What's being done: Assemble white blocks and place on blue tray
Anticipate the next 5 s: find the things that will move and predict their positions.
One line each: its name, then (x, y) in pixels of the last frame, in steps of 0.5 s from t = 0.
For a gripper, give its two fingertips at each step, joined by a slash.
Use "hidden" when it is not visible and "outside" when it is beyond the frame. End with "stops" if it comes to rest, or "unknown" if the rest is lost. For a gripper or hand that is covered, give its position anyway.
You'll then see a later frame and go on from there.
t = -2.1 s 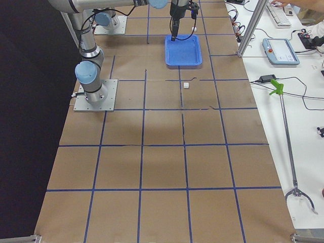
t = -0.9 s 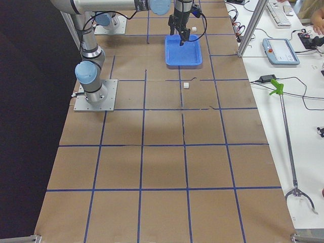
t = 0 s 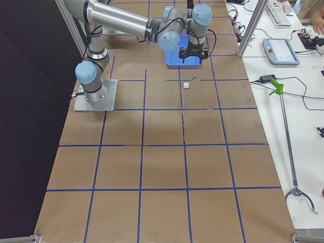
white block: hidden hidden hidden (194, 29) (191, 30) (188, 31) (184, 34) (181, 40) hidden hidden hidden
robot's left gripper: (188, 11)/(190, 17) (193, 23)/(194, 29) (194, 26)/(195, 32) (194, 29)/(194, 33) (195, 26)/(194, 28) (190, 26)/(188, 28) (185, 36)/(181, 37) (182, 44)/(178, 44) (182, 46)/(178, 46) (180, 48)/(176, 49) (183, 46)/(174, 47)
robot's right gripper: (184, 62)/(199, 63) (184, 75)/(198, 75) (181, 83)/(193, 84) (180, 84)/(193, 85) (182, 85)/(191, 86) (186, 85)/(190, 85) (189, 79)/(194, 79) (182, 67)/(187, 67) (180, 65)/(185, 65) stops

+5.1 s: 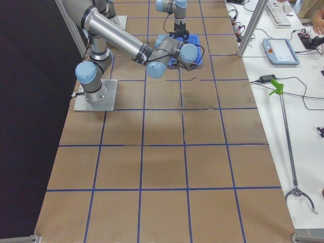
robot's left gripper: (183, 44)/(174, 45) (181, 25)/(171, 26) (174, 5)/(163, 7) outside/(160, 1) outside outside stops
robot's right gripper: (179, 66)/(185, 66) (179, 62)/(184, 62) (181, 54)/(186, 54) (184, 51)/(188, 51) (182, 51)/(186, 52) (180, 51)/(184, 51) (179, 52)/(183, 52) (178, 52)/(182, 52) stops

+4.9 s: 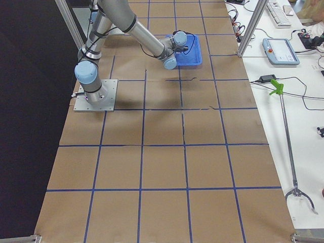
robot's right gripper: (176, 52)/(180, 52) (176, 52)/(180, 52) (176, 51)/(180, 52) (176, 51)/(180, 52) (176, 51)/(180, 52) (175, 51)/(181, 51) (175, 48)/(187, 49) (176, 46)/(187, 51) (175, 48)/(182, 57) (173, 44)/(176, 55) (172, 33)/(171, 43)

